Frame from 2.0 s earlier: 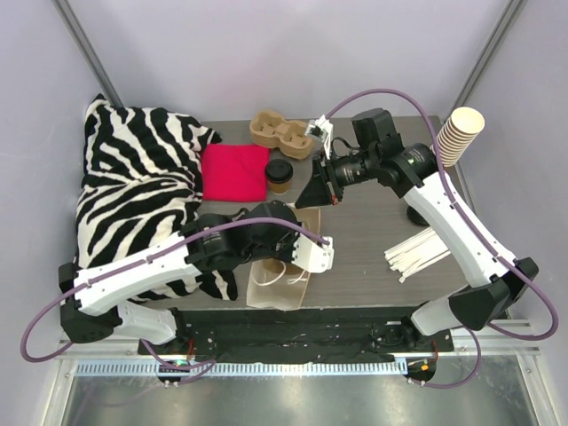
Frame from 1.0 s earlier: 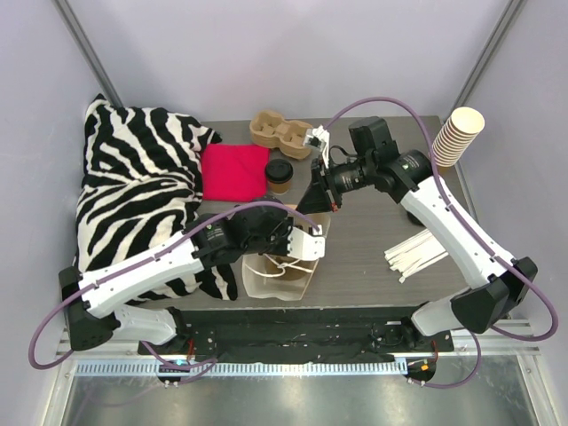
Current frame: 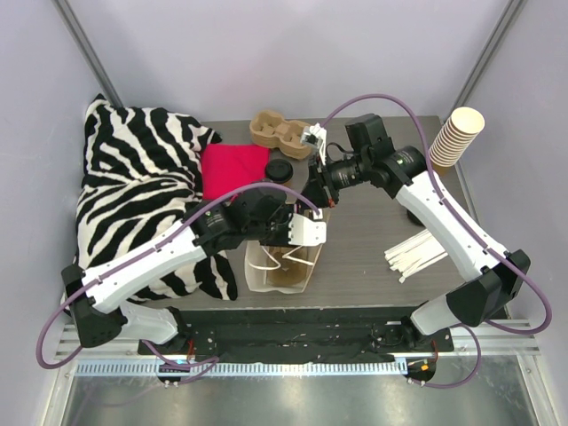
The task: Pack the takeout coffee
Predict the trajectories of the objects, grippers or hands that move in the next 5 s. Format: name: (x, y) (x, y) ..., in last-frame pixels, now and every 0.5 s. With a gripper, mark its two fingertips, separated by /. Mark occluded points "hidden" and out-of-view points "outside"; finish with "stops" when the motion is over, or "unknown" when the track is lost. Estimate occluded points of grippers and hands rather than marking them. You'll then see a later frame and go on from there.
brown paper bag: (287, 248) (281, 252) (292, 249) (319, 239) (336, 235) stops
cardboard cup carrier: (289, 260) (284, 271) (294, 263) (320, 246) (331, 244) stops
robot's left gripper: (289, 216)/(288, 232) (290, 203)/(290, 228) (285, 188)/(288, 216) (240, 119)/(263, 143) (257, 142)/(283, 156) (267, 154)/(288, 163) (270, 158)/(291, 168) stops
robot's right gripper: (294, 208)/(294, 208) (295, 207)/(295, 207) (309, 202)/(309, 202) (349, 187)/(350, 187) (375, 189)/(375, 189) stops

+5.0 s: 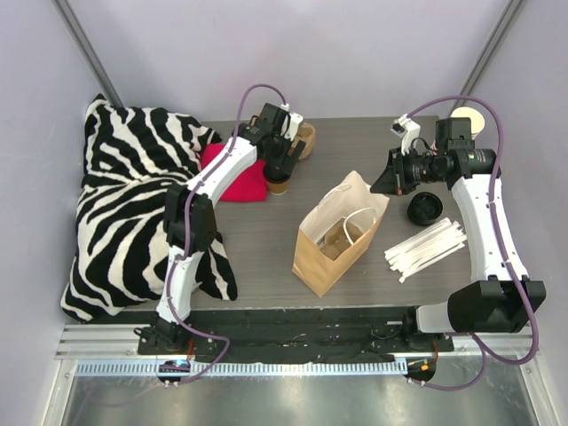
brown paper bag: (338, 233) (338, 233) (338, 233) (338, 233) (336, 233) (335, 233) (335, 233) (335, 233) (331, 235) (328, 237) (324, 238)
coffee cup with black lid: (277, 178) (278, 178) (278, 178) (276, 182) (259, 217) (252, 240) (246, 246) (244, 246) (249, 227) (255, 208) (266, 190)
cardboard cup carrier: (335, 243) (335, 243) (335, 243) (335, 242) (332, 243) (331, 243) (331, 243) (331, 243) (328, 244) (325, 245) (323, 246)
robot's left gripper: (270, 159)/(292, 171) (271, 162)/(291, 173) (271, 162)/(290, 172) (269, 166)/(287, 175) (252, 199)/(269, 212) (247, 222)/(262, 238) (242, 227)/(256, 244) (238, 228)/(254, 247) (238, 229)/(253, 247) (237, 229)/(251, 246) (247, 151)/(264, 175)
robot's right gripper: (372, 189)/(372, 189) (372, 189)/(372, 189) (371, 189)/(371, 189) (370, 188)/(371, 188) (368, 187)/(368, 187) (368, 187)/(368, 187) (368, 186)/(368, 185) (368, 185)/(369, 185) (369, 185)/(369, 185) (366, 186)/(366, 186) (356, 190)/(356, 190)

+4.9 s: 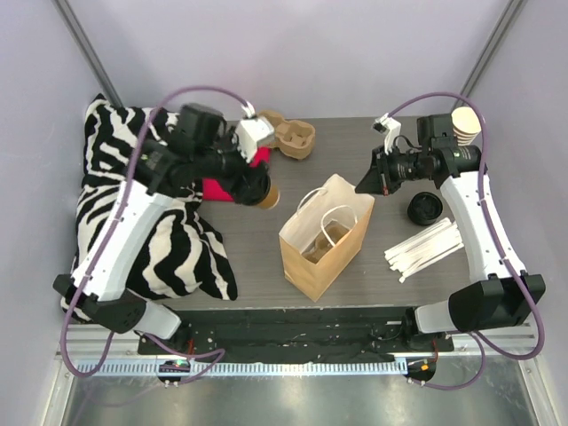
brown paper bag: (325, 238) (320, 240) (316, 243) (315, 246) (314, 248) (312, 253) (302, 260) (293, 263) stops
coffee cup with black lid: (259, 192) (304, 184) (327, 194) hidden hidden hidden hidden hidden hidden hidden hidden
cardboard cup carrier: (323, 246) (320, 247) (317, 249) (316, 253) (315, 255) (311, 260) (302, 266) (294, 267) (294, 267) (291, 266) (289, 264)
robot's left gripper: (248, 171)/(263, 192) (281, 148)/(295, 178) (316, 177)/(326, 206) (323, 193)/(331, 223) (339, 192)/(343, 224) (330, 208)/(331, 238) (307, 227)/(306, 257) (313, 228)/(309, 258) (301, 230)/(298, 260) (286, 226)/(286, 256) (287, 232)/(285, 262)
robot's right gripper: (357, 189)/(357, 189) (350, 192)/(350, 192) (348, 194)/(348, 194) (347, 201)/(347, 201) (346, 201)/(346, 201) (347, 206)/(347, 206) (340, 216)/(355, 202) (320, 207)/(327, 184) (313, 206)/(313, 206) (324, 228)/(336, 206) (299, 216)/(302, 190)

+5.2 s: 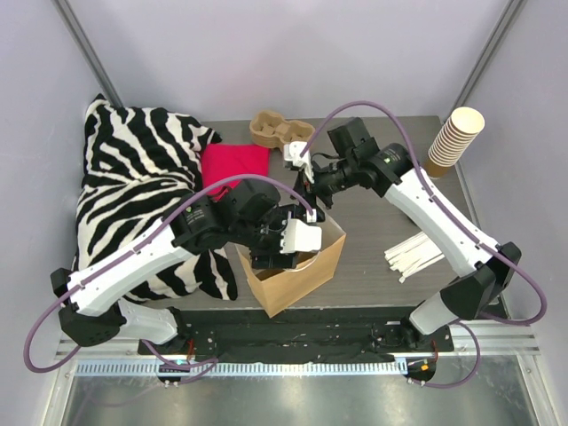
brown paper bag: (291, 259) (293, 260) (291, 252) (288, 241) (287, 248) (287, 254) (284, 256) (281, 258) stops
cardboard cup carrier: (289, 264) (293, 264) (294, 262) (292, 259) (290, 264) (293, 262) (290, 256) (287, 250) stops
robot's left gripper: (287, 232)/(285, 262) (285, 232)/(283, 262) (284, 234)/(282, 263) (284, 232)/(283, 261) (270, 250)/(269, 279) (277, 235)/(279, 264) (276, 240)/(277, 268) (270, 244)/(270, 271) (267, 240)/(268, 266) (267, 236)/(268, 262) (267, 233)/(268, 259)
robot's right gripper: (292, 219)/(292, 197) (305, 218)/(305, 218) (298, 231)/(302, 210) (295, 212)/(295, 212) (302, 230)/(302, 229) (306, 221)/(307, 220) (299, 222)/(299, 221) (297, 216)/(297, 216) (295, 223)/(295, 223) (293, 226)/(294, 226) (295, 228)/(295, 227)

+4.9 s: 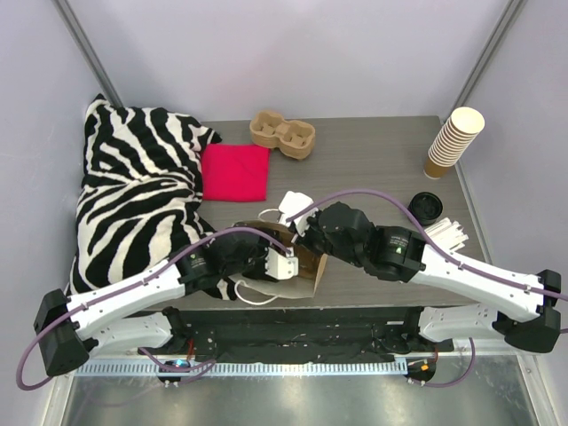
brown paper bag: (279, 259) (282, 246) (288, 243) (290, 240) (291, 239) (288, 238) stops
robot's left gripper: (267, 234)/(268, 259) (270, 230)/(270, 255) (270, 224)/(271, 249) (273, 222)/(274, 246) (276, 221)/(276, 244) (274, 219)/(276, 243) (276, 216)/(278, 248) (276, 213)/(278, 247) (275, 210)/(278, 244) (275, 201)/(281, 232) (264, 186)/(273, 207)
robot's right gripper: (295, 228)/(295, 228) (302, 217)/(302, 216) (303, 215)/(303, 214) (306, 209)/(307, 209) (309, 205)/(309, 205) stops

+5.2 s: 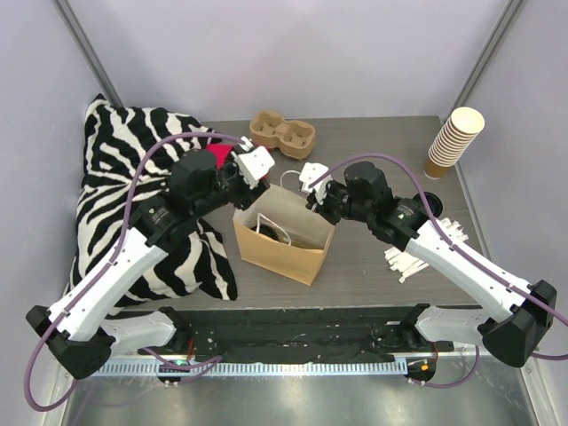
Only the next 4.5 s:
brown paper bag: (283, 237) (282, 237) (293, 241) (294, 230) (295, 223) stops
robot's left gripper: (254, 166)/(267, 184) (228, 146)/(249, 157) (222, 168)/(244, 177) (222, 172)/(248, 182) (219, 172)/(245, 182) (213, 171)/(242, 179) (208, 172)/(237, 179) (217, 181)/(245, 190) stops
robot's right gripper: (309, 203)/(309, 203) (306, 208)/(306, 207) (307, 209)/(307, 209) (305, 203)/(306, 200) (297, 196)/(308, 171) (305, 182)/(323, 154) (392, 196)/(417, 180) (421, 282)/(423, 271) (437, 270)/(438, 263) (433, 273)/(433, 265)

